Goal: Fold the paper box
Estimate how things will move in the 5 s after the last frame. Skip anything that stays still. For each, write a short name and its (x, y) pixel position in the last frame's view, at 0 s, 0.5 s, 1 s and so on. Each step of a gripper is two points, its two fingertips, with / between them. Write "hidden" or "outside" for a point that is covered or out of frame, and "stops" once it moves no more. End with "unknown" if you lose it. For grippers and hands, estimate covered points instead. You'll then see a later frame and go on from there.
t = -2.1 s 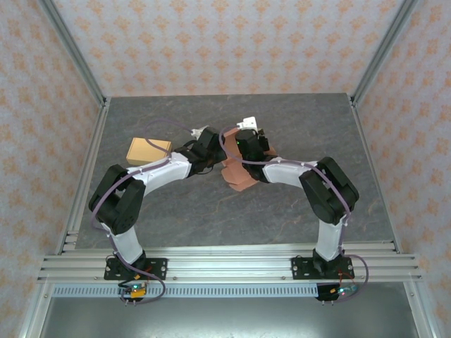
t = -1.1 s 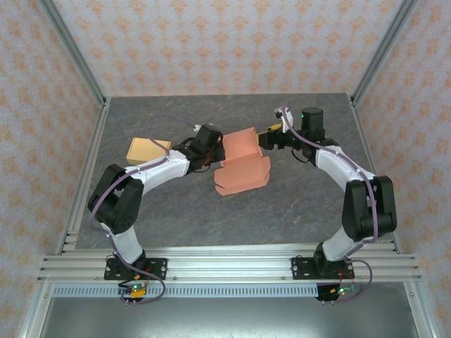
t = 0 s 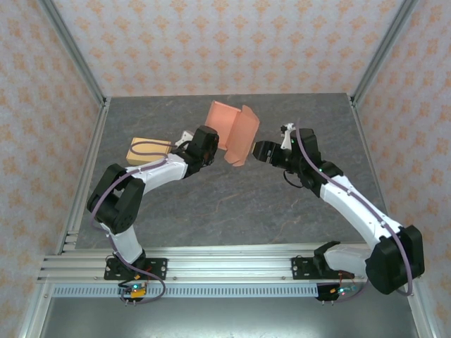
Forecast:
pink paper box: (233, 132) (231, 132) (231, 131) (232, 132) (234, 152) (235, 166) (233, 164) (236, 151) (239, 140) (241, 128) (243, 121)
robot's left gripper: (211, 144)/(212, 143) (211, 145)/(212, 145) (210, 147)/(210, 146) (208, 156)/(219, 137) (189, 127)/(214, 127) (205, 147)/(221, 156) (213, 158)/(219, 160) (213, 140)/(219, 139) (213, 132)/(218, 128) (217, 127)/(222, 123) (218, 129)/(223, 124)
robot's right gripper: (255, 148)/(270, 152) (250, 145)/(263, 149) (243, 146)/(256, 149) (250, 136)/(250, 136) (264, 140)/(265, 140) (260, 154)/(260, 154) (260, 153)/(261, 152) (259, 140)/(275, 132) (260, 143)/(271, 146) (247, 136)/(252, 138) (249, 141)/(252, 141)

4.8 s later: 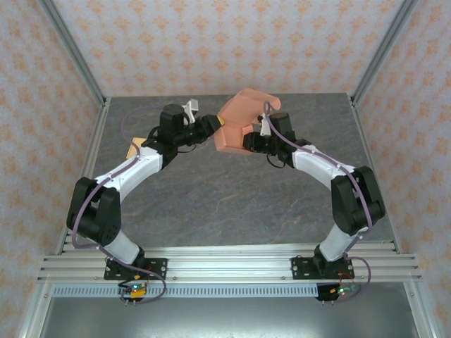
pink paper box: (243, 120) (243, 122) (243, 124) (241, 122) (245, 122) (249, 122) (247, 118) (245, 115) stops
robot's left gripper: (218, 126)/(222, 122) (217, 128)/(221, 124) (219, 131)/(224, 128) (216, 130)/(221, 126) (221, 130)/(226, 126) (224, 130)/(229, 127) (225, 131)/(230, 127) (223, 127)/(226, 121) (222, 132)/(224, 125) (229, 130)/(230, 123) (229, 130)/(230, 123)
robot's right gripper: (244, 141)/(248, 141) (249, 141)/(251, 141) (249, 140)/(254, 140) (262, 125)/(273, 131) (256, 133)/(265, 135) (252, 137)/(258, 137) (254, 137)/(264, 137) (278, 119)/(285, 134) (272, 124)/(266, 144) (269, 116)/(263, 128) (265, 119)/(263, 127)

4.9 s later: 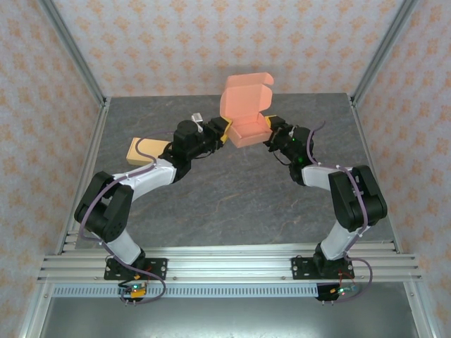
pink paper box: (246, 111) (245, 124) (244, 138) (243, 144) (242, 144) (242, 144) (242, 144) (243, 144) (243, 146) (244, 149) (245, 151)
robot's left gripper: (229, 129)/(230, 122) (230, 136)/(231, 129) (229, 151)/(233, 146) (212, 158)/(225, 154) (211, 133)/(226, 135) (212, 140)/(223, 142) (212, 137)/(223, 139) (218, 137)/(222, 138) (221, 136)/(222, 136) (225, 145)/(225, 144) (226, 137)/(226, 137)
robot's right gripper: (266, 118)/(262, 127) (270, 129)/(270, 144) (280, 143)/(289, 155) (280, 131)/(294, 140) (267, 131)/(278, 136) (258, 129)/(267, 131) (257, 133)/(269, 135) (259, 128)/(267, 128) (256, 137)/(258, 138) (260, 146)/(262, 146) (260, 142)/(262, 143)

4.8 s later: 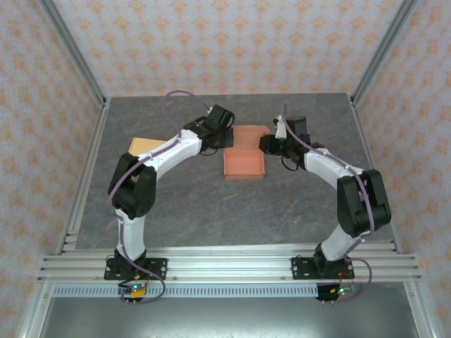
pink paper box: (245, 151) (245, 151) (245, 151) (246, 151) (241, 149) (234, 142) (234, 142) (234, 142) (234, 142) (238, 145) (240, 146)
robot's left gripper: (225, 139)/(226, 139) (227, 145)/(228, 145) (228, 155)/(229, 155) (224, 154)/(224, 153) (218, 134)/(218, 135) (207, 125)/(228, 129) (195, 135)/(206, 123) (208, 140)/(214, 126) (213, 138)/(216, 127) (217, 138)/(220, 130) (221, 137)/(222, 131)
robot's right gripper: (260, 143)/(262, 144) (261, 148)/(264, 149) (262, 152)/(267, 153) (266, 145)/(277, 150) (288, 125)/(297, 142) (277, 113)/(286, 133) (254, 114)/(263, 129) (247, 116)/(254, 129) (245, 121)/(250, 132) (247, 128)/(251, 138) (250, 131)/(254, 140)

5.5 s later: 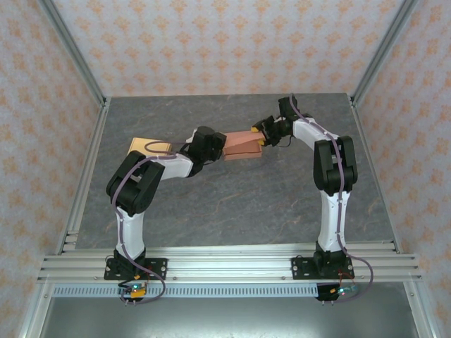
pink paper box: (242, 145) (243, 146) (243, 148) (243, 149) (243, 149) (241, 150) (238, 149) (238, 150) (238, 151) (237, 146) (242, 160)
robot's left gripper: (223, 144)/(225, 139) (223, 148)/(225, 144) (221, 154)/(226, 151) (220, 153)/(225, 151) (213, 156)/(226, 150) (220, 152)/(225, 150) (217, 151)/(219, 149) (218, 150)/(219, 149) (218, 149)/(220, 149) (210, 147)/(219, 145) (214, 164)/(226, 179)
robot's right gripper: (252, 132)/(256, 140) (254, 137)/(262, 148) (263, 138)/(274, 151) (259, 135)/(271, 139) (257, 143)/(269, 144) (257, 148)/(271, 150) (263, 142)/(278, 149) (250, 138)/(264, 146) (242, 143)/(251, 153) (245, 141)/(249, 150) (251, 153)/(254, 163)

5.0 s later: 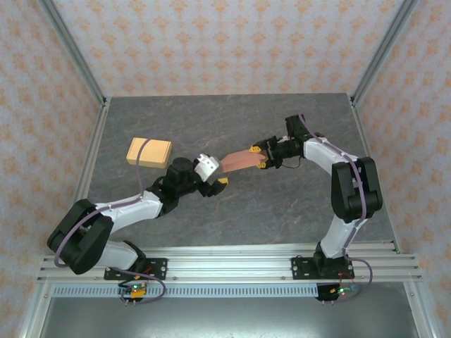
pink paper box: (242, 160) (243, 163) (243, 167) (243, 172) (242, 177) (241, 178) (241, 177) (242, 177) (243, 177) stops
robot's left gripper: (214, 164)/(226, 179) (221, 163)/(228, 178) (222, 168)/(226, 177) (221, 169)/(224, 178) (222, 174)/(224, 185) (221, 171)/(224, 184) (213, 158)/(222, 176) (212, 165)/(222, 172) (221, 167)/(223, 168) (225, 169)/(225, 169) (225, 169)/(225, 169)
robot's right gripper: (251, 153)/(254, 163) (250, 156)/(254, 166) (251, 153)/(256, 169) (269, 145)/(280, 161) (274, 155)/(287, 161) (271, 164)/(285, 162) (264, 168)/(274, 166) (262, 165)/(269, 164) (262, 166)/(266, 165) (263, 165)/(267, 165) (266, 170)/(268, 170)

